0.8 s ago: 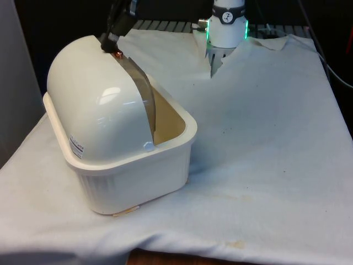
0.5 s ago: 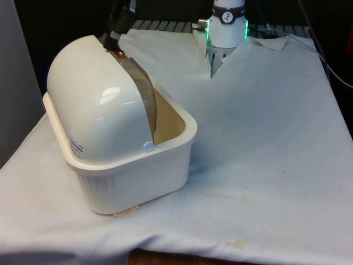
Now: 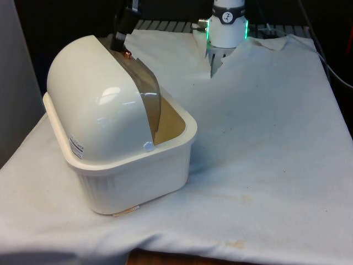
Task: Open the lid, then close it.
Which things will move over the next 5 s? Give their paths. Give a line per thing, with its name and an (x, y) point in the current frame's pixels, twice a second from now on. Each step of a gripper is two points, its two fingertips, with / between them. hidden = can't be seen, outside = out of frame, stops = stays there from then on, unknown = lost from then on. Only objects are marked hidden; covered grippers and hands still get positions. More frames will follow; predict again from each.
translucent brown roll-top lid: (119, 88) (124, 87) (130, 86) (135, 86) (136, 86) (136, 86) (136, 86) (136, 86) (137, 87) (143, 89) (148, 92)
black robot gripper: (116, 50)/(115, 47) (125, 53)/(123, 50) (133, 55)/(132, 51) (147, 57)/(146, 54) (158, 55)/(157, 52) (169, 51)/(168, 48) (169, 50)/(168, 47) (158, 54)/(157, 51) (150, 60)/(149, 56) (158, 69)/(157, 66) (170, 62)/(169, 59)

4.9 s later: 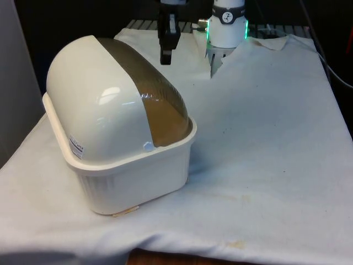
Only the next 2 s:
black robot gripper: (166, 64)/(165, 61) (186, 56)/(185, 53) (204, 49)/(203, 47) (220, 46)/(219, 43) (232, 43)/(231, 40)

